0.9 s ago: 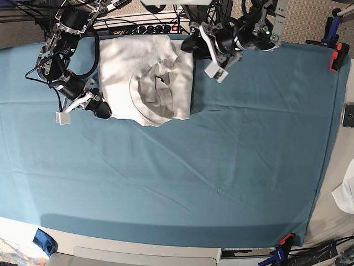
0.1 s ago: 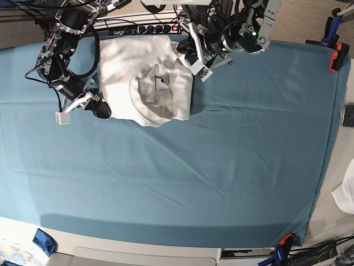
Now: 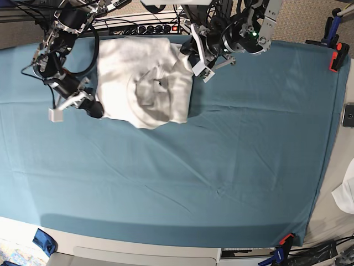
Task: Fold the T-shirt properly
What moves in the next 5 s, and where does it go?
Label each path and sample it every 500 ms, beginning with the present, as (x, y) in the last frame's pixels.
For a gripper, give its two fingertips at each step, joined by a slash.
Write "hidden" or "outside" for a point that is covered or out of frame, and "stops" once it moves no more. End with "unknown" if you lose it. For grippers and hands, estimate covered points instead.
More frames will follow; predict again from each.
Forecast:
white T-shirt: (144, 81) (143, 88) (142, 94) (142, 95) (142, 89) stops
robot's left gripper: (186, 55)/(184, 53) (189, 75)/(188, 74) (187, 107)/(185, 106) (188, 123)/(186, 122) (177, 129)/(175, 128) (177, 129)/(175, 128) (179, 134)/(174, 131) (190, 141)/(179, 134) (242, 152)/(232, 146) (275, 115)/(266, 108) (293, 48)/(283, 42)
robot's right gripper: (105, 112)/(104, 112) (102, 107)/(101, 106) (104, 93)/(103, 92) (111, 77)/(111, 77) (117, 56)/(116, 56) (116, 56)/(113, 56) (114, 58)/(109, 58) (87, 65)/(81, 65) (80, 66)/(73, 66) (76, 66)/(70, 66) (75, 60)/(68, 60)

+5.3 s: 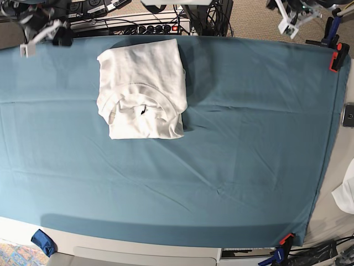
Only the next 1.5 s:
robot's left gripper: (279, 14)/(269, 9) outside (244, 12)/(236, 10) (244, 13)/(236, 13)
robot's right gripper: (74, 40)/(67, 40) (77, 14)/(72, 12) (114, 14)/(109, 11) (121, 13)/(113, 12)

